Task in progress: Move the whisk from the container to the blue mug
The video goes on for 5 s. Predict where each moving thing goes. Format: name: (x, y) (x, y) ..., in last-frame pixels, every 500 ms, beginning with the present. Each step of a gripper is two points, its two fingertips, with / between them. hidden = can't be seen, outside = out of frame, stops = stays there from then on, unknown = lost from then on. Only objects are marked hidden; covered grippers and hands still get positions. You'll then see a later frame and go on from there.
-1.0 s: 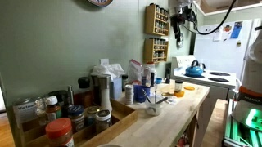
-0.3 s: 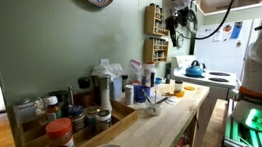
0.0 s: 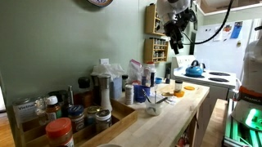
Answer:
small metal whisk: (156, 98) (156, 98) (156, 98) (156, 98) (156, 98) (156, 98) (156, 98) (156, 98) (155, 98) (154, 94) (151, 82)
gripper: (177, 54)/(181, 49) (171, 57)/(176, 53) (155, 70)/(163, 71) (154, 75)/(164, 76) (154, 81)/(167, 81) (160, 90)/(175, 88) (149, 88)/(165, 88) (152, 94)/(162, 95) (154, 95)/(156, 95) (153, 89)/(155, 89) (152, 75)/(154, 75)

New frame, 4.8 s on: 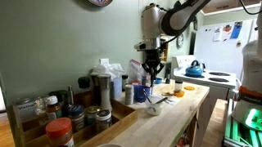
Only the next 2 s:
small metal whisk: (152, 85) (149, 78) (148, 81) (146, 85) (145, 89)
gripper: (153, 79)/(155, 80) (152, 73)/(153, 74) (152, 75)/(153, 76) (149, 79)/(150, 80) (147, 79)/(153, 83)

